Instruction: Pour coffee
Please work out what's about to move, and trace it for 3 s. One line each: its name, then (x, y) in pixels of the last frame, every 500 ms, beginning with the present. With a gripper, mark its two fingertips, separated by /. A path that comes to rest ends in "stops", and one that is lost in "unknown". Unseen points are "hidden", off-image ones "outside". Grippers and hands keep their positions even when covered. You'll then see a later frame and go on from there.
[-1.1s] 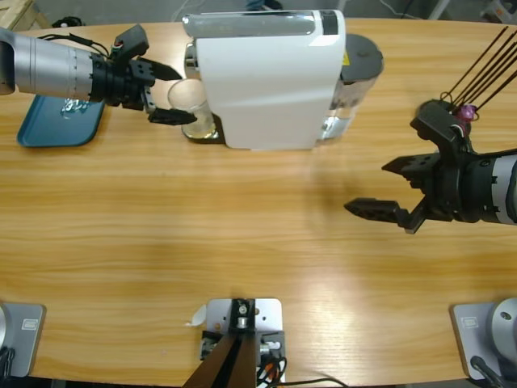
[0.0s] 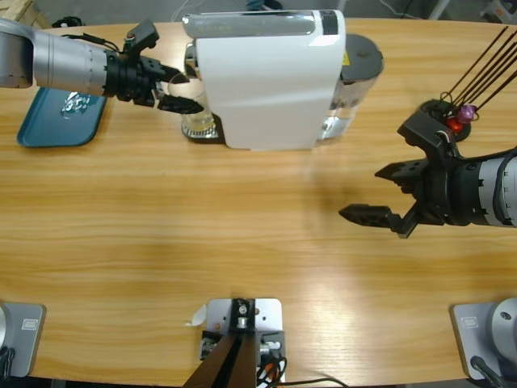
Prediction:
clear glass cup: (191, 102) (192, 102) (172, 95) (69, 65) (67, 68) (64, 71) (62, 74)
robot's left gripper: (179, 77)/(188, 98) (184, 85)/(186, 91) (162, 79)/(166, 86) (46, 49)/(54, 52) (43, 65)/(54, 68) (30, 65)/(69, 72) outside/(9, 62)

